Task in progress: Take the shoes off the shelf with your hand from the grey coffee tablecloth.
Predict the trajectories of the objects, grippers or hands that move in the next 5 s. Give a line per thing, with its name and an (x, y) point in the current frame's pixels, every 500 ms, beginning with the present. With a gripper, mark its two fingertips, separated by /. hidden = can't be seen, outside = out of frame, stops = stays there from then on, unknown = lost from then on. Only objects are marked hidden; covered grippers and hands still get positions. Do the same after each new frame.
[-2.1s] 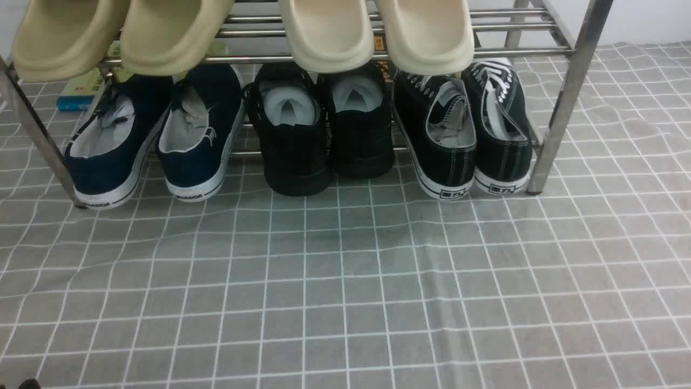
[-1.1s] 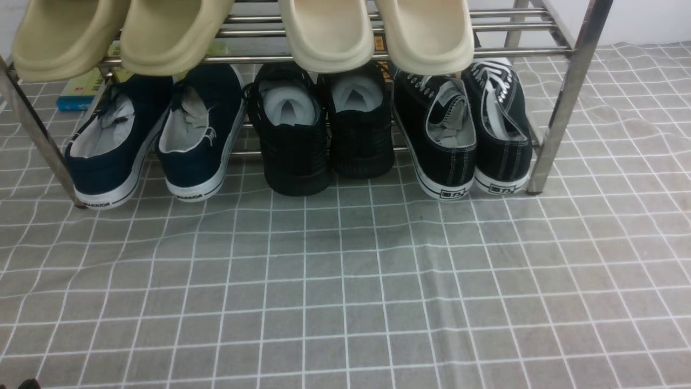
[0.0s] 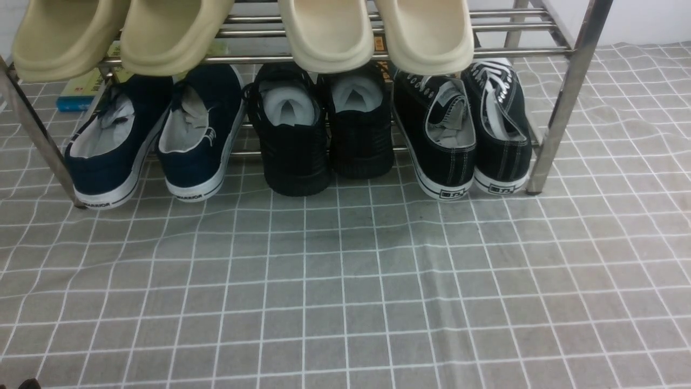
black canvas sneaker with white toe cap: (434, 128) (434, 128) (434, 128) (434, 128) (434, 128) (434, 156) (434, 185) (440, 218) (470, 260) (479, 258) (462, 262)
robot's right gripper: outside (684, 339)/(686, 339) (526, 212)/(531, 210) (426, 141)/(453, 126) (416, 155)/(440, 139) (430, 152)/(432, 152) (477, 160)/(479, 160) (421, 206)/(423, 204) (477, 238)/(480, 236) (472, 240)/(475, 238) (435, 224)/(439, 220)

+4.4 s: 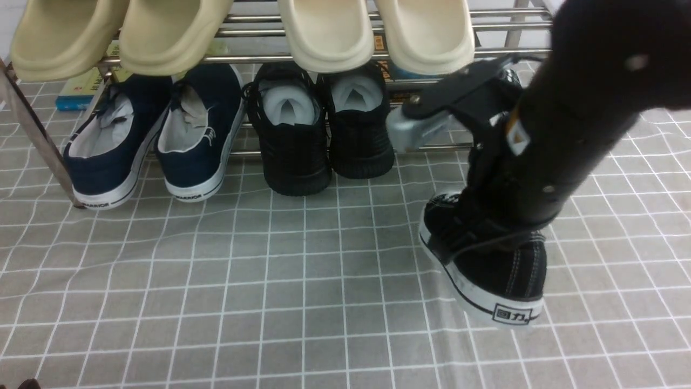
black canvas sneaker with white toe cap: (483, 257) (466, 261) (449, 265) (432, 269) stops
black canvas sneaker with white toe cap: (498, 123) (498, 123) (498, 123) (498, 123) (498, 129) (506, 200) (512, 256) (512, 279) stops
robot's right gripper: (479, 242)/(482, 240) (444, 220)/(448, 217) (411, 247)/(438, 227) (482, 135)/(514, 124) (472, 149)/(486, 144) (490, 221)/(491, 220) (513, 314)/(515, 313) (501, 304)/(528, 289) (649, 244)/(650, 244) (634, 252)/(634, 252) (632, 252)/(633, 251)

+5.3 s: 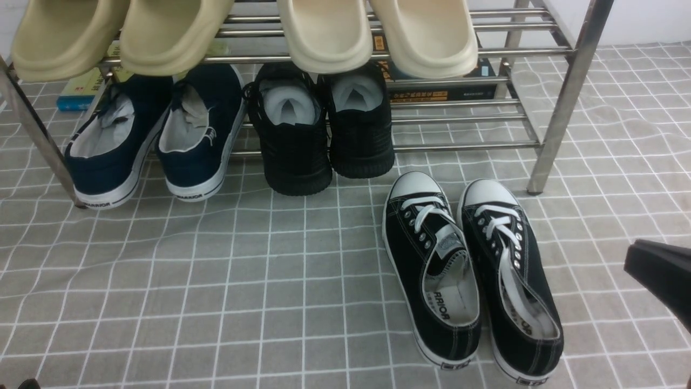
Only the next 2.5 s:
robot's right gripper: (630, 257)/(632, 256) outside outside outside outside outside

